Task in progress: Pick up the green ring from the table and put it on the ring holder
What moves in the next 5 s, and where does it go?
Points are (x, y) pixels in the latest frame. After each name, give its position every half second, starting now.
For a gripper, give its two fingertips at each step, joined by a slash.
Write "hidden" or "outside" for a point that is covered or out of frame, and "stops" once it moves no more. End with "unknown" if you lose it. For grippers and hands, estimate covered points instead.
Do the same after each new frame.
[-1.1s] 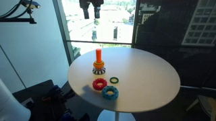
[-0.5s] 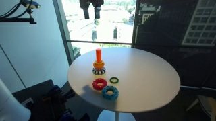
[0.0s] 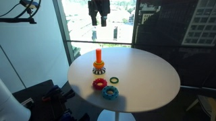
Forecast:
gripper: (103, 27)/(95, 26) (114, 42)/(105, 40) (119, 52)/(110, 48) (119, 55)/(110, 51) (117, 68)/(109, 62) (119, 75)/(112, 69) (119, 79)/(112, 72) (118, 81)/(111, 74) (118, 82)/(111, 75) stops

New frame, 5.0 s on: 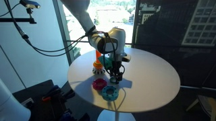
green ring: (114, 80) (115, 78) (114, 68) (110, 57) (106, 51) (101, 49) (99, 48) (99, 49) (99, 49) (99, 52) (99, 60)
gripper: (117, 84)/(112, 77) (118, 81)/(114, 76) (116, 71)/(112, 66) (113, 60)/(109, 56) (109, 52)/(104, 49) (104, 51)/(99, 47) (101, 51)/(96, 47) (99, 52)/(94, 48) (101, 52)/(96, 48) stops

